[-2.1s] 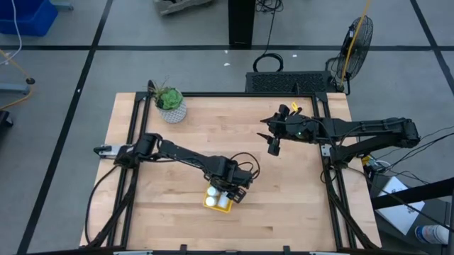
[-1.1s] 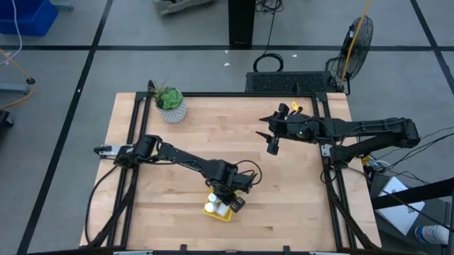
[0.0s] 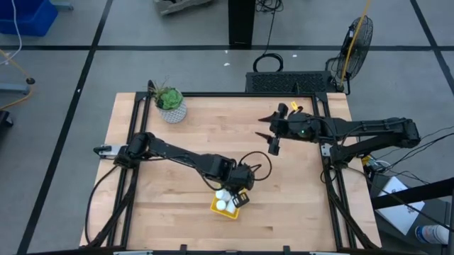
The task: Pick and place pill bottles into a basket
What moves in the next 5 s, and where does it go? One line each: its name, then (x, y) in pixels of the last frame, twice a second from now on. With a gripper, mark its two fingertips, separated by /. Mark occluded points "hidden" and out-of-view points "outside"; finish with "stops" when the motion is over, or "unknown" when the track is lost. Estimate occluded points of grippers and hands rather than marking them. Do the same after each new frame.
robot's left gripper: (239, 188)/(239, 188) (240, 177)/(240, 177) (231, 154)/(231, 154) (208, 140)/(208, 141) stops
robot's right gripper: (255, 132)/(258, 121) (259, 166)/(258, 155) (255, 184)/(254, 175) (245, 193)/(242, 186) (241, 194)/(238, 189) (237, 203)/(233, 197) (236, 208)/(233, 201) (238, 210)/(232, 200) (243, 211)/(237, 201) (239, 208)/(234, 198) (240, 208)/(235, 198)

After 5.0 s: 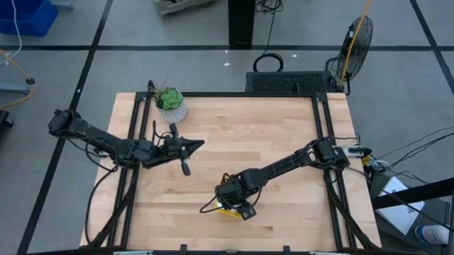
white pill bottle: hidden hidden (226, 203) (225, 204) (222, 204) (221, 204) (221, 202) (222, 199) (222, 184) (222, 168) (221, 162)
robot's left gripper: (205, 141)/(205, 141) (205, 141)/(205, 141) (204, 139)/(205, 141) (204, 140)/(205, 140) (204, 140)/(204, 140) (204, 139)/(205, 140) (204, 138)/(205, 140) (204, 138)/(205, 139) (205, 139)/(206, 141) (211, 151)/(212, 153) (208, 167)/(207, 171)
robot's right gripper: (240, 208)/(235, 198) (239, 208)/(235, 200) (239, 210)/(233, 198) (238, 210)/(232, 200) (237, 208)/(233, 201) (236, 206)/(234, 201) (234, 203)/(232, 198) (230, 200)/(227, 195) (231, 185)/(229, 178) (227, 168)/(226, 161) (228, 161)/(228, 154)

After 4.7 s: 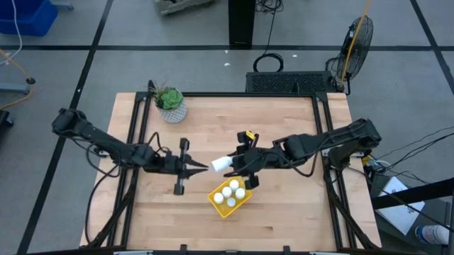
white pill bottle: (222, 164) (221, 161) (221, 161) (221, 161) (221, 161) (221, 158) (218, 155) (206, 151) (182, 142) (175, 140) (188, 127)
robot's left gripper: (209, 167)/(208, 169) (208, 164)/(208, 172) (216, 150)/(218, 166) (222, 151)/(222, 170) (222, 154)/(222, 171) (221, 152)/(222, 163) (219, 150)/(221, 160) (210, 148)/(212, 159) (182, 141)/(181, 152) (177, 136)/(177, 149) (187, 120)/(186, 134)
robot's right gripper: (229, 163)/(228, 157) (228, 160)/(227, 154) (227, 161)/(227, 154) (228, 161)/(228, 154) (228, 161)/(227, 154) (228, 159)/(228, 153) (229, 159)/(228, 148) (236, 151)/(237, 140) (235, 148)/(236, 138) (216, 148)/(218, 138) (218, 140)/(219, 127)

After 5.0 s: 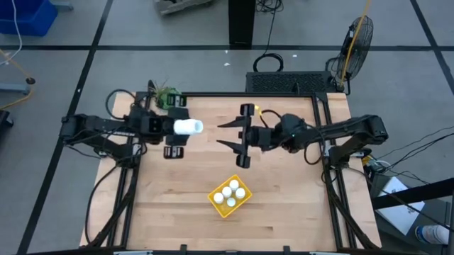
white pill bottle: (188, 127) (193, 125) (196, 130) (199, 130) (205, 128) (212, 127) (219, 125) (231, 155) (236, 178) (231, 194) (226, 210)
robot's left gripper: (187, 120)/(186, 134) (195, 119)/(193, 133) (197, 124)/(194, 136) (199, 123)/(195, 136) (202, 123)/(198, 135) (203, 124)/(199, 136) (210, 105)/(200, 130) (213, 97)/(204, 119) (218, 85)/(213, 102) (219, 82)/(215, 98) (220, 85)/(217, 99)
robot's right gripper: (218, 140)/(219, 127) (212, 139)/(212, 126) (211, 141)/(211, 120) (204, 143)/(203, 122) (204, 142)/(203, 123) (203, 139)/(203, 127) (220, 132)/(221, 121) (230, 151)/(228, 141) (238, 192)/(236, 183) (232, 214)/(230, 205) (224, 217)/(222, 209)

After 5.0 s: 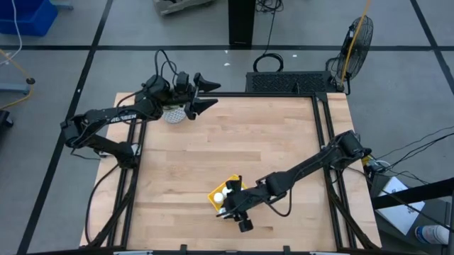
white pill bottle: (226, 210) (226, 208) (227, 209) (230, 212) (233, 216) stops
white pill bottle: (219, 198) (219, 198) (219, 200) (221, 205) (223, 210) stops
white pill bottle: (227, 192) (227, 192) (227, 193) (227, 196) (227, 200) stops
robot's left gripper: (220, 85)/(217, 99) (220, 86)/(218, 100) (220, 86)/(218, 100) (220, 86)/(218, 100) (220, 86)/(218, 100) (220, 86)/(218, 100) (220, 86)/(218, 100) (220, 86)/(218, 100) (199, 83)/(199, 95) (187, 98)/(190, 113) (190, 118)/(191, 132)
robot's right gripper: (224, 217)/(222, 209) (225, 213)/(223, 205) (226, 215)/(223, 207) (229, 216)/(228, 208) (232, 220)/(230, 213) (232, 222)/(230, 213) (232, 224)/(229, 214) (237, 188)/(234, 175) (297, 134)/(298, 120) (309, 130)/(311, 118) (303, 132)/(307, 122)

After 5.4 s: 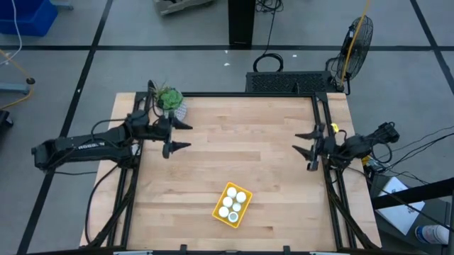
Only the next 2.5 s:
robot's left gripper: (193, 127)/(192, 143) (194, 131)/(192, 147) (190, 138)/(188, 152) (184, 136)/(184, 151) stops
robot's right gripper: (293, 145)/(295, 135) (287, 152)/(288, 143) (287, 153)/(287, 143) (286, 152)/(286, 143) (286, 156)/(285, 147) (288, 169)/(285, 159)

